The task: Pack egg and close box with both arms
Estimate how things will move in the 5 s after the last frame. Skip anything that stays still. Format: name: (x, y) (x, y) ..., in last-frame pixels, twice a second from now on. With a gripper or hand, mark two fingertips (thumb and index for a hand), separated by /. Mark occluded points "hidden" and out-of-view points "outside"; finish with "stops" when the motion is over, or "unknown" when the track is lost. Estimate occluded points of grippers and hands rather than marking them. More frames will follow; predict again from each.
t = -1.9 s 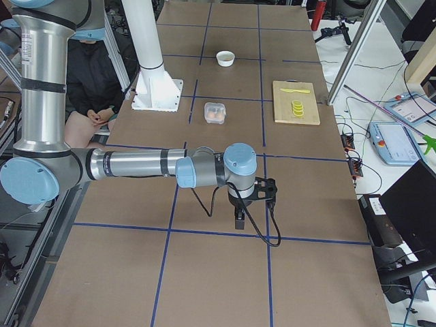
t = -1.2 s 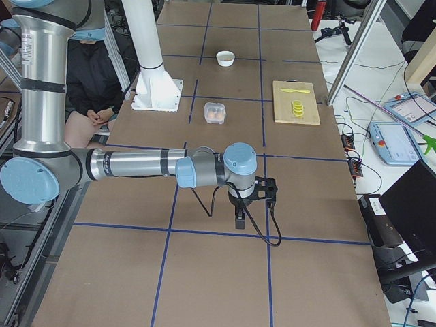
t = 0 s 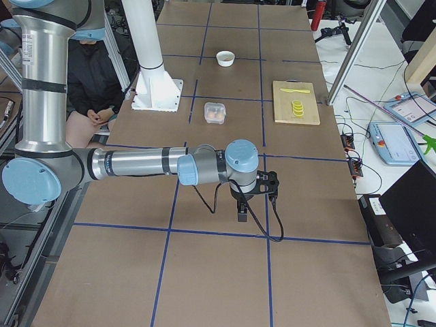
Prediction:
hand on the left: (99, 117)/(97, 123) (99, 117)/(97, 123) (99, 117)/(97, 123) (99, 117)/(97, 123) (99, 117)/(97, 123) (99, 117)/(97, 123) (99, 117)/(97, 123) (97, 118)/(95, 125) (89, 126)/(87, 132) (81, 133)/(79, 140) (75, 138)/(73, 145)
robot's left gripper: (262, 3)/(260, 8) (246, 19)/(246, 25) (232, 38)/(235, 45) (227, 49)/(231, 55) (226, 52)/(229, 58) (224, 54)/(227, 60) stops
robot's right gripper: (244, 193)/(244, 216) (244, 193)/(244, 217) (246, 192)/(245, 216) (248, 190)/(247, 214) (247, 187)/(246, 210) stops

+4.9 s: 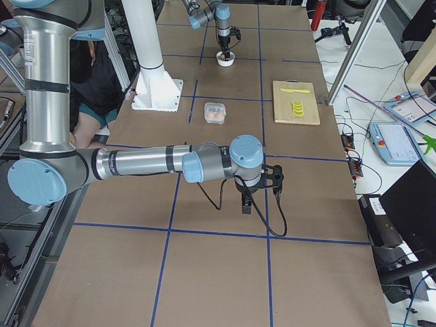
brown egg: (225, 59) (226, 59) (226, 58) (226, 55) (227, 59) (232, 73) (231, 84) (228, 92) (224, 101) (220, 108) (219, 110)
robot's left gripper: (224, 56)/(226, 62) (224, 57)/(226, 62) (224, 57)/(226, 61) (223, 52)/(225, 55) (231, 57)/(232, 60) (234, 74)/(235, 75) (233, 91)/(232, 92) (226, 101)/(224, 102) (223, 104)/(221, 106) (224, 104)/(221, 106) (226, 99)/(221, 100)

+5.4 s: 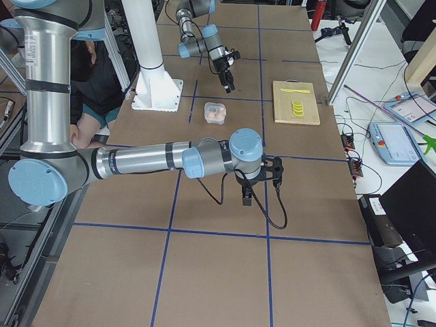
robot's left gripper: (233, 91)/(229, 93) (242, 73)/(237, 79) (255, 47)/(250, 54) (265, 28)/(261, 36) (268, 22)/(264, 29) (268, 19)/(264, 26) (266, 20)/(262, 28) (265, 13)/(260, 22) outside/(256, 4) outside outside
robot's right gripper: (249, 177)/(248, 200) (247, 146)/(245, 166) (237, 128)/(234, 145) (218, 129)/(218, 131) (212, 121)/(212, 121) (213, 99)/(213, 99) (215, 73)/(215, 74) (220, 54)/(218, 67) (233, 59)/(231, 73) (249, 86)/(251, 99) (254, 127)/(260, 144)

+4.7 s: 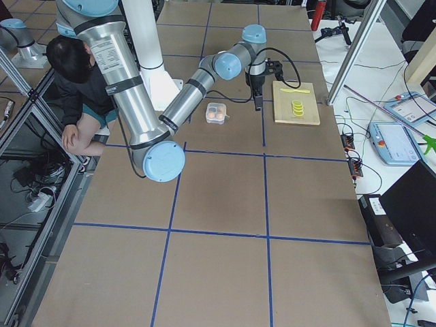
hand on the right: outside outside (96, 65)/(90, 64) (93, 61)/(85, 62) (89, 55)/(79, 59) (89, 54)/(80, 58) (90, 54)/(80, 58) (90, 54)/(81, 58) (91, 54)/(84, 58) (92, 54)/(88, 58) (94, 57)/(88, 61)
robot's left gripper: outside outside outside outside outside/(242, 0) stops
robot's right gripper: (255, 102)/(259, 117) (247, 150)/(253, 170) (238, 191)/(241, 213) (230, 197)/(229, 220) (228, 198)/(227, 222) (229, 198)/(227, 222) (230, 206)/(230, 230) (231, 211)/(231, 235) stops

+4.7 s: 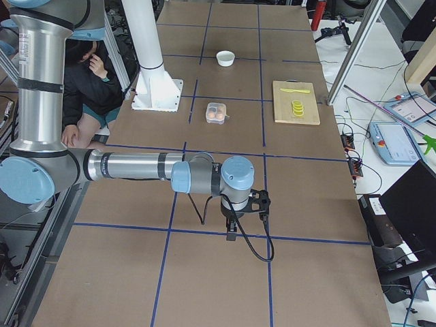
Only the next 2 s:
hand on the left: (78, 138)/(72, 146) (78, 139)/(73, 146) (79, 139)/(74, 146) (86, 135)/(80, 143) (91, 132)/(84, 140)
hand on the right: (93, 55)/(90, 59) (94, 59)/(86, 63) (94, 62)/(83, 65) (90, 50)/(82, 51) (87, 42)/(81, 41)

